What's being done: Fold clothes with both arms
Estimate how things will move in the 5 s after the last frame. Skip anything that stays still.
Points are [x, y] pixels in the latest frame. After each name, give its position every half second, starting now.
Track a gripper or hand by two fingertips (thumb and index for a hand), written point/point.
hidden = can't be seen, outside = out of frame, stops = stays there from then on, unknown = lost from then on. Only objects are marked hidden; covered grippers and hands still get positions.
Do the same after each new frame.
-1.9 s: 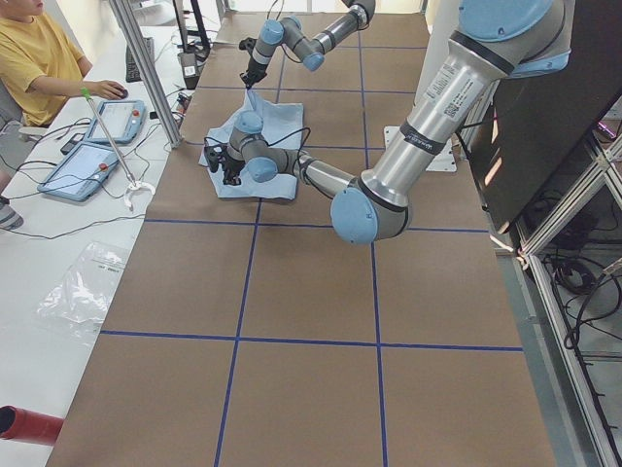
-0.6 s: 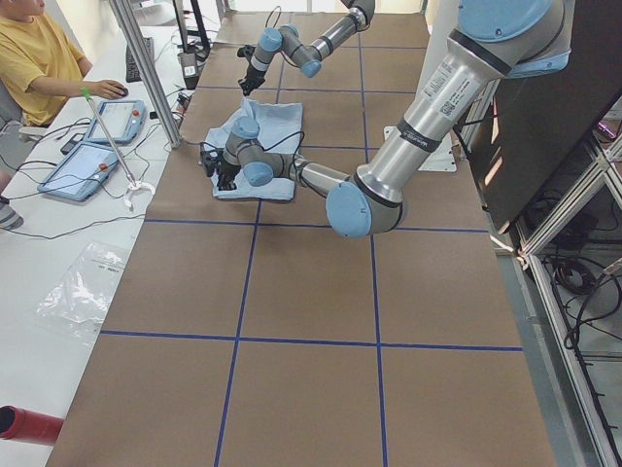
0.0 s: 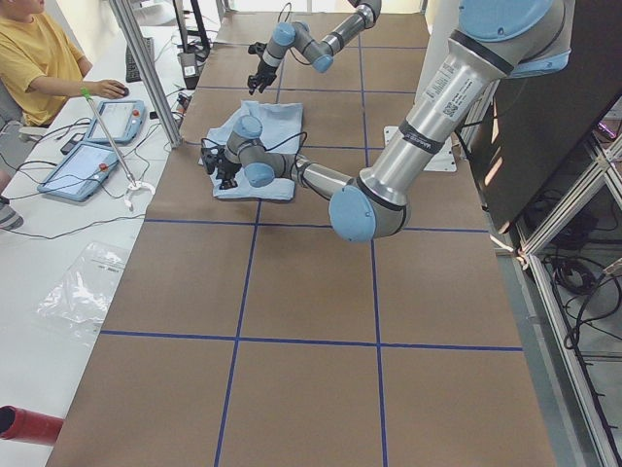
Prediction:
light blue shirt: [257, 150] [257, 150] [257, 150] [257, 150] [257, 150] [257, 150] [259, 149] [267, 145] [276, 140] [306, 134] [338, 127]
robot's left gripper: [222, 189]/[219, 180] [222, 190]/[219, 180] [216, 193]/[213, 183] [217, 194]/[213, 184] [217, 195]/[213, 185] [217, 195]/[213, 185] [217, 195]/[213, 185] [217, 195]/[213, 185] [217, 189]/[214, 179] [244, 171]/[241, 161] [284, 154]/[281, 144]
robot's right gripper: [250, 95]/[258, 93] [276, 96]/[284, 93] [289, 104]/[297, 101] [298, 104]/[306, 101] [301, 106]/[309, 103] [300, 108]/[308, 105] [301, 108]/[304, 107] [302, 105]/[302, 105] [328, 97]/[328, 97] [383, 91]/[383, 91] [399, 91]/[402, 87]

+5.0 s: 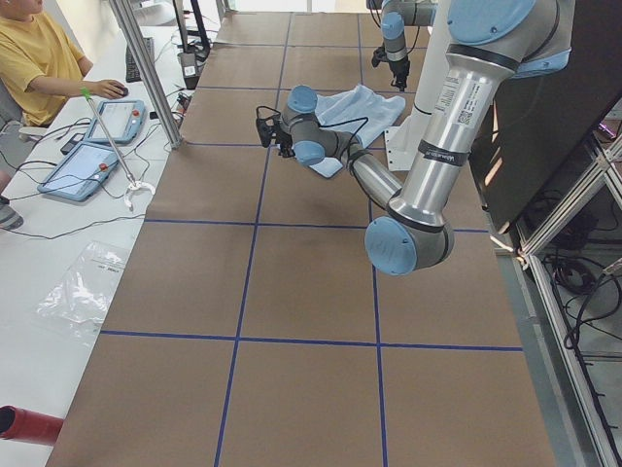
light blue shirt: [341, 126] [340, 127] [339, 127] [339, 127] [339, 127] [339, 127] [339, 127] [328, 132] [311, 139] [295, 145] [291, 147]
robot's left gripper: [287, 154]/[284, 144] [311, 157]/[305, 147] [335, 167]/[329, 158] [341, 176]/[335, 167] [339, 173]/[333, 165] [337, 173]/[331, 166] [329, 168]/[329, 168] [306, 165]/[306, 165] [260, 160]/[260, 160] [226, 155]/[226, 155] [235, 160]/[233, 147]
robot's right gripper: [397, 91]/[400, 86] [353, 83]/[365, 74] [315, 77]/[328, 69] [305, 86]/[317, 77] [304, 87]/[316, 78] [304, 88]/[316, 79] [304, 90]/[316, 81] [304, 91]/[315, 82] [302, 92]/[313, 82] [301, 93]/[312, 83] [304, 107]/[314, 97]

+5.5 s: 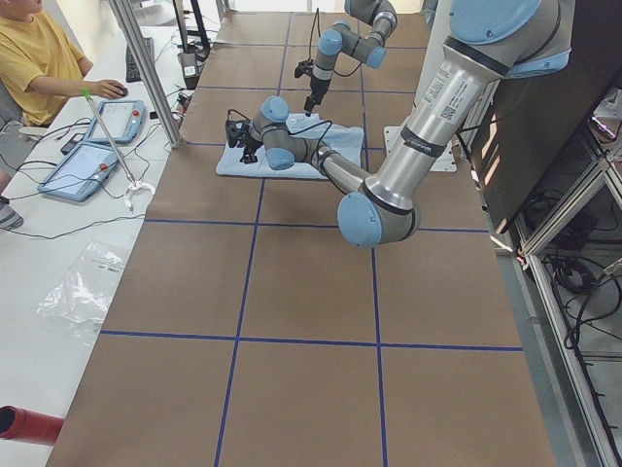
robot's right gripper: [323, 130]/[328, 116] [336, 139]/[335, 123] [336, 131]/[334, 115] [339, 113]/[336, 97] [339, 107]/[338, 91] [336, 111]/[342, 98] [334, 120]/[347, 113] [338, 124]/[352, 118] [340, 125]/[354, 119] stops

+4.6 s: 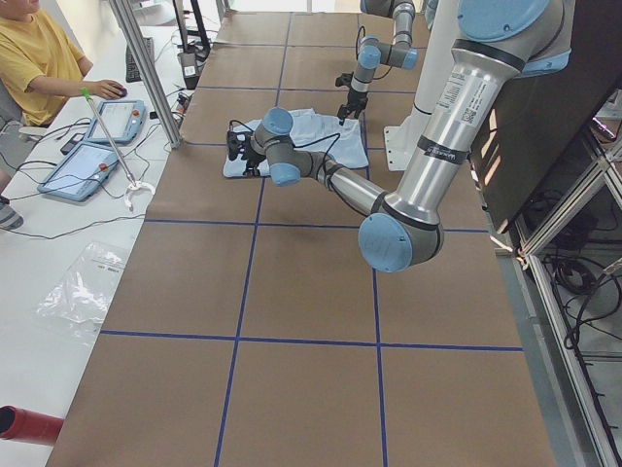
person's hand: [116, 87]/[126, 91] [114, 86]/[125, 89] [113, 85]/[123, 87] [107, 80]/[115, 79] [62, 36]/[61, 31] [47, 22]/[44, 15] [82, 55]/[86, 50] [115, 85]/[125, 83] [116, 86]/[127, 88] stops
robot's left gripper: [245, 175]/[244, 160] [245, 174]/[244, 160] [245, 174]/[244, 160] [245, 174]/[244, 160] [245, 174]/[244, 160] [246, 173]/[244, 159] [268, 162]/[263, 148] [320, 162]/[313, 149] [349, 166]/[342, 155] [366, 171]/[358, 161] [371, 169]/[364, 160]
robot's right gripper: [342, 125]/[355, 119] [344, 126]/[354, 121] [344, 126]/[354, 121] [346, 126]/[353, 122] [350, 124]/[351, 123] [351, 123]/[351, 123] stops

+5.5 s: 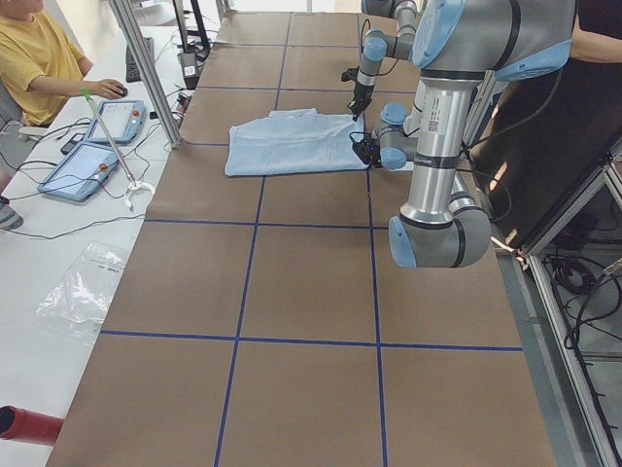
light blue shirt: [296, 144] [293, 142] [286, 141] [275, 141] [270, 142] [265, 143] stops
robot's left gripper: [369, 167]/[365, 162] [365, 149]/[364, 148] [346, 123]/[346, 123] [306, 115]/[306, 115] [264, 129]/[264, 129] [238, 146]/[238, 146] [227, 156]/[226, 156] [217, 165]/[214, 158] [206, 172]/[203, 160] [205, 192]/[209, 179] [188, 235]/[201, 222]
robot's right gripper: [355, 121]/[355, 121] [354, 117]/[354, 117] [338, 100]/[338, 100] [309, 87]/[309, 87] [272, 94]/[273, 94] [251, 112]/[251, 112] [243, 120]/[243, 120] [229, 119]/[239, 114] [221, 100]/[234, 92] [234, 70]/[241, 59] [254, 37]/[257, 27]

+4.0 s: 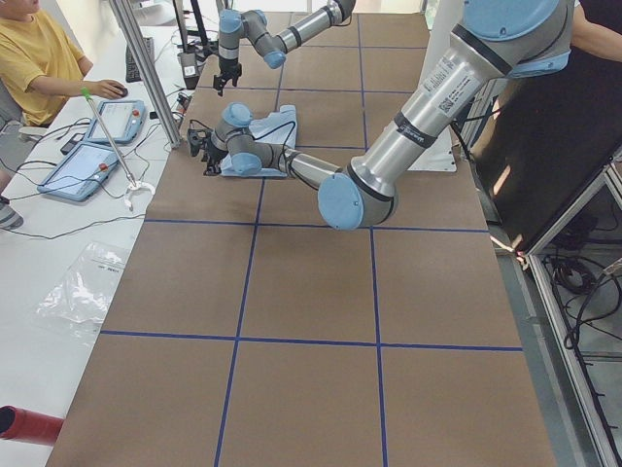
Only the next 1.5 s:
robot's left gripper: [206, 173]/[203, 161] [205, 194]/[209, 182] [187, 239]/[200, 226] [202, 291]/[225, 265]
robot's right gripper: [221, 98]/[234, 89] [235, 68]/[242, 56] [256, 35]/[259, 25] [280, 19]/[280, 9]

